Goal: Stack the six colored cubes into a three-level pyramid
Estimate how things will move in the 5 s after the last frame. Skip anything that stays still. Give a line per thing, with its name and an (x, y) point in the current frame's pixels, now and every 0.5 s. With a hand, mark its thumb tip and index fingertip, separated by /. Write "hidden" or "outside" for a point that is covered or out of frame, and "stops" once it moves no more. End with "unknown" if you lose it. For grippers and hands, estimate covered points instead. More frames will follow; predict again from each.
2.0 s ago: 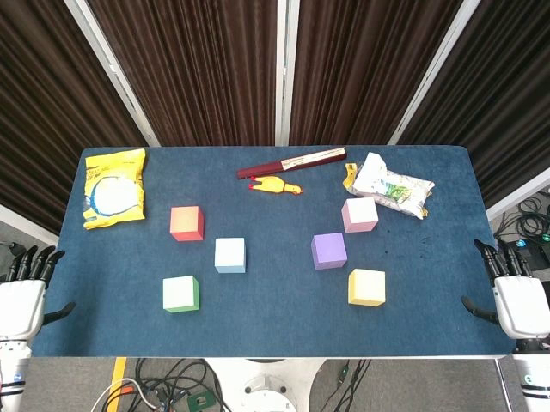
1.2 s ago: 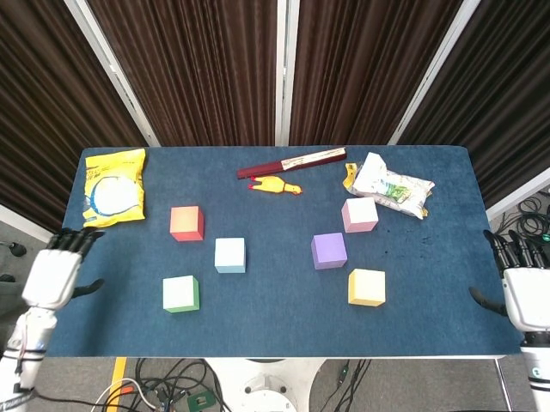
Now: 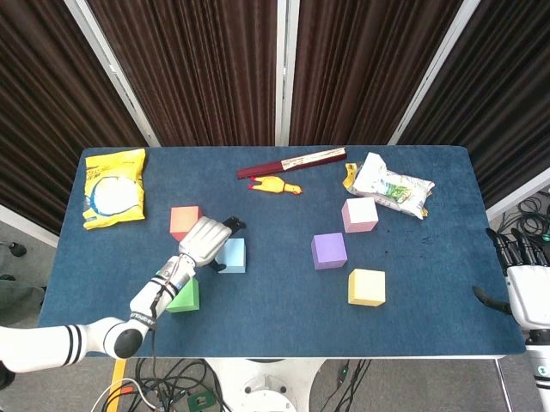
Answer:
light blue cube: (230, 255) (232, 255) (230, 255) (230, 257) (250, 255) (263, 252) stops
left robot hand: (225, 267)/(246, 227) (229, 268)/(246, 236) (228, 277)/(248, 236) (230, 272)/(243, 237) (251, 270)/(264, 234) (263, 267)/(278, 232) (261, 266)/(278, 231) (257, 265)/(278, 225) (218, 239)/(229, 196) (194, 239)/(207, 198) (187, 242)/(197, 205)

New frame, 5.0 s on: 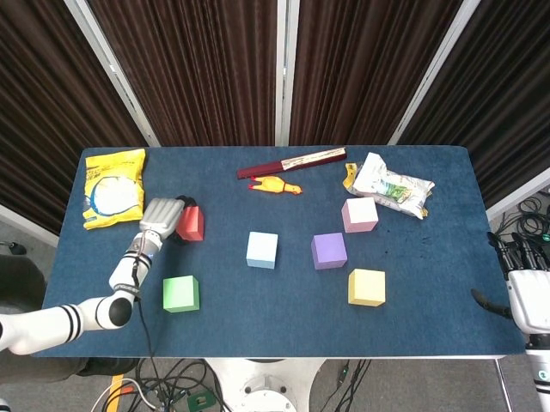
red cube: (187, 223) (191, 230) (220, 242) (232, 246) (236, 248) stops
left robot hand: (187, 242)/(196, 205) (195, 244)/(201, 212) (222, 255)/(231, 223) (236, 259)/(244, 227) (241, 261)/(248, 229) (242, 262)/(250, 231) (243, 262)/(251, 231) (243, 263)/(252, 230) (239, 266)/(255, 219) (242, 265)/(258, 215) (244, 263)/(261, 214)

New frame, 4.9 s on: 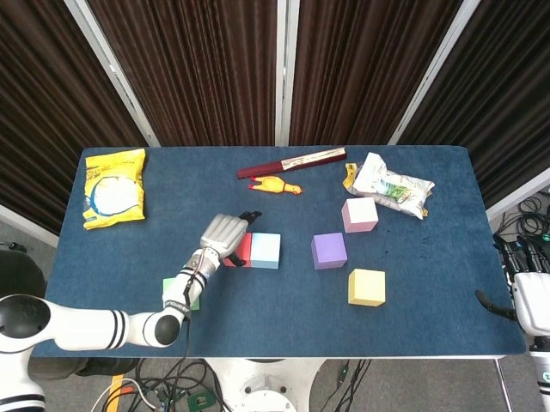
green cube: (181, 294) (181, 294) (181, 294) (181, 294) (181, 294) (181, 294) (180, 290) (170, 264) stops
left robot hand: (246, 263)/(261, 214) (241, 264)/(259, 214) (188, 262)/(202, 211) (183, 303)/(205, 255) (182, 314)/(205, 262) (186, 318)/(207, 266) (187, 304)/(193, 271) (176, 278)/(180, 246) stops
right robot hand: (476, 291)/(494, 234) (476, 290)/(494, 234) (474, 288)/(492, 232) (469, 283)/(483, 227) (462, 284)/(473, 227) (458, 283)/(467, 227) (443, 280)/(449, 224) (395, 275)/(388, 221) (352, 265)/(337, 215) (333, 263)/(316, 214) (322, 263)/(308, 221)

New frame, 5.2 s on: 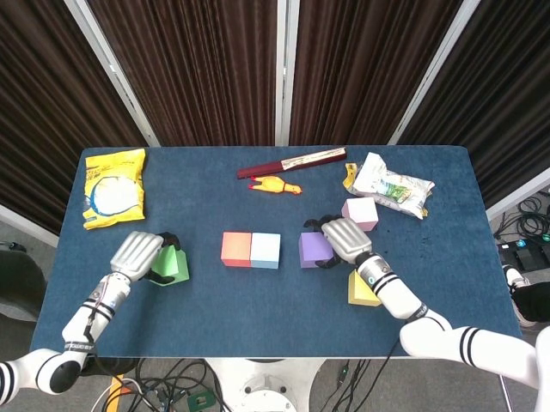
green cube: (168, 266) (167, 265) (166, 266) (165, 266) (165, 267) (164, 268) (161, 263) (181, 252) (218, 240) (238, 240) (242, 241)
purple cube: (316, 250) (301, 251) (296, 250) (293, 249) stops
left robot hand: (174, 279)/(180, 248) (172, 278)/(177, 247) (171, 278)/(175, 248) (170, 279)/(175, 248) (170, 280)/(175, 249) (170, 281)/(174, 250) (167, 276)/(171, 244) (187, 266)/(193, 233) (226, 255)/(235, 221) (245, 254)/(257, 219) (249, 255)/(262, 220)
right robot hand: (315, 263)/(304, 225) (301, 264)/(290, 226) (294, 263)/(284, 226) (292, 262)/(281, 225) (292, 262)/(281, 225) (290, 262)/(277, 220) (309, 255)/(295, 207) (347, 247)/(337, 195) (389, 242)/(386, 186) (404, 241)/(405, 185) (405, 241)/(407, 185)

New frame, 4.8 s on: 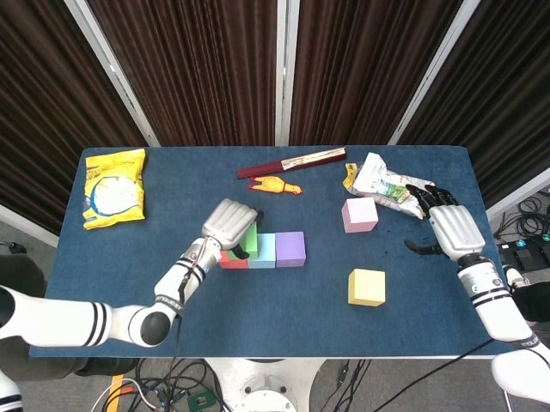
left robot hand: (248, 255)/(261, 220) (250, 255)/(263, 220) (251, 256)/(266, 219) (251, 256)/(268, 218) (251, 258)/(268, 220) (252, 259)/(273, 212) (255, 255)/(277, 205) (254, 259)/(277, 209) (216, 243)/(229, 190) (170, 242)/(175, 191) (152, 250)/(156, 202)
right robot hand: (405, 241)/(407, 185) (406, 241)/(408, 185) (407, 240)/(409, 185) (407, 240)/(410, 185) (408, 240)/(411, 185) (408, 240)/(410, 186) (409, 240)/(411, 186) (410, 242)/(412, 186) (412, 248)/(412, 194) (402, 246)/(396, 194) (380, 238)/(366, 189)

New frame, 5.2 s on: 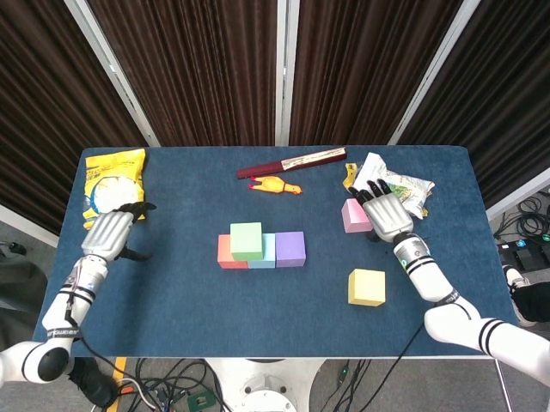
pink cube: (359, 215) (360, 215) (359, 217) (348, 222) (310, 233) (288, 235) (282, 239) stops
left robot hand: (151, 255)/(156, 207) (147, 255)/(150, 206) (144, 254)/(146, 206) (141, 253)/(142, 205) (141, 254)/(141, 206) (139, 255)/(140, 207) stops
right robot hand: (368, 233)/(350, 188) (362, 234)/(345, 189) (359, 232)/(343, 189) (349, 233)/(333, 190) (312, 243)/(290, 199) (288, 246)/(265, 204) (281, 250)/(258, 208) (280, 250)/(256, 208) (280, 253)/(255, 208) stops

